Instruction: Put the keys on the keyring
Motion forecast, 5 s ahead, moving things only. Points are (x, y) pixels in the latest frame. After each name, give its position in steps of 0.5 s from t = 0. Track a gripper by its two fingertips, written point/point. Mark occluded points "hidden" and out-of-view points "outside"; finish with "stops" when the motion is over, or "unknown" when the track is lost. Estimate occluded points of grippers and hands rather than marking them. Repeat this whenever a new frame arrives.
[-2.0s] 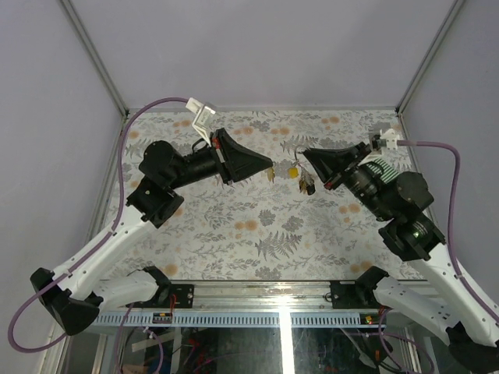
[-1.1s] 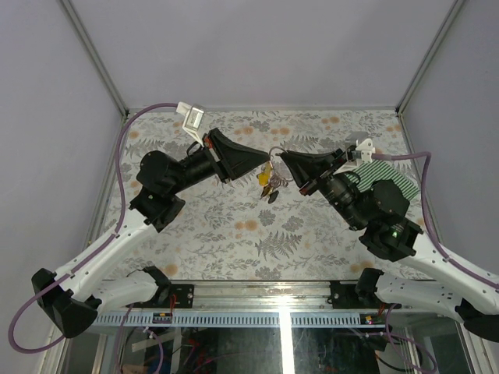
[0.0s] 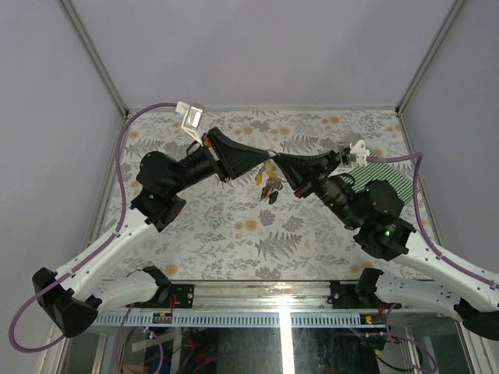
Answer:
large keyring with tagged keys: (273, 177) (274, 178) (274, 178) (274, 178) (274, 177) (275, 179) (275, 181) (269, 184) (265, 187) (265, 187) (269, 178)
key with yellow tag: (269, 167) (268, 165) (269, 167) (266, 165) (266, 166) (269, 169) (267, 174) (261, 177) (256, 180) stops
robot's left gripper: (268, 151)/(268, 152) (268, 150)/(268, 150) (268, 150)/(268, 150) (264, 148)/(264, 148) (263, 148)/(264, 149) (263, 152)/(265, 156) (249, 149)/(256, 169) (255, 153)/(259, 168) (259, 157)/(261, 167) (262, 161)/(263, 164) (262, 162)/(262, 163)

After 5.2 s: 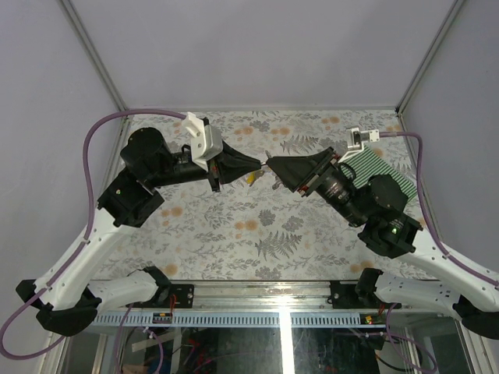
large keyring with tagged keys: (271, 173) (272, 183) (268, 192) (262, 200) (263, 196) (267, 197) (264, 206) (261, 206) (264, 203) (260, 203) (269, 187)
key with yellow tag: (256, 177) (258, 177) (253, 182) (253, 184) (254, 183) (254, 187) (253, 192) (252, 194) (254, 194) (256, 194) (254, 186)
robot's left gripper: (261, 162)/(261, 163) (257, 164)/(258, 165) (255, 168)/(255, 169) (254, 170)/(254, 171) (254, 170)/(254, 171) (253, 174)/(253, 175) (253, 180)/(253, 181) (253, 182)/(253, 183) (253, 183)/(253, 184) (253, 182)/(253, 183) (250, 178)/(251, 181)
robot's right gripper: (268, 159)/(273, 157) (278, 165)/(285, 160) (289, 181)/(300, 167) (278, 198)/(286, 182) (271, 203)/(277, 187) (283, 193)/(292, 175) (268, 191)/(278, 170) (262, 186)/(268, 165) (257, 178)/(259, 171) (264, 171)/(264, 171) (279, 159)/(279, 159)

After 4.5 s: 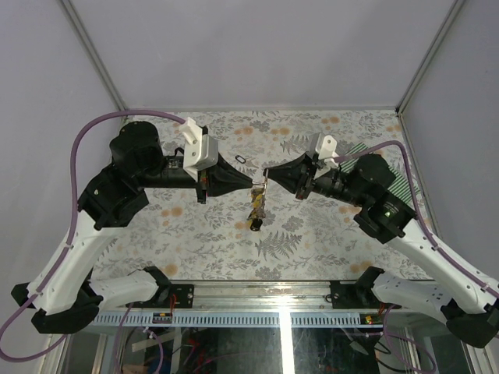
large keyring with tagged keys: (259, 203) (270, 186) (282, 176) (283, 174) (283, 173) (283, 172) (279, 176) (262, 194) (255, 219) (241, 212) (234, 210)
key with yellow tag: (257, 194) (254, 185) (260, 191) (264, 190) (268, 189) (271, 189) (266, 193) (251, 211) (245, 232) (232, 223) (221, 219)
robot's left gripper: (252, 182)/(252, 183) (250, 178)/(251, 181) (246, 169)/(249, 184) (254, 149)/(265, 171) (270, 149)/(278, 162) (278, 157)/(279, 158) (276, 160)/(277, 161) (259, 183)/(260, 184) (255, 208)/(256, 208) (234, 195)/(235, 195) (219, 188)/(225, 186)
robot's right gripper: (265, 170)/(265, 170) (282, 157)/(282, 157) (296, 149)/(296, 149) (299, 150)/(299, 150) (298, 148)/(298, 148) (297, 149)/(297, 149) (295, 152)/(308, 142) (296, 175)/(317, 164) (297, 208)/(322, 199) (300, 214)/(326, 208) (300, 215)/(325, 209)

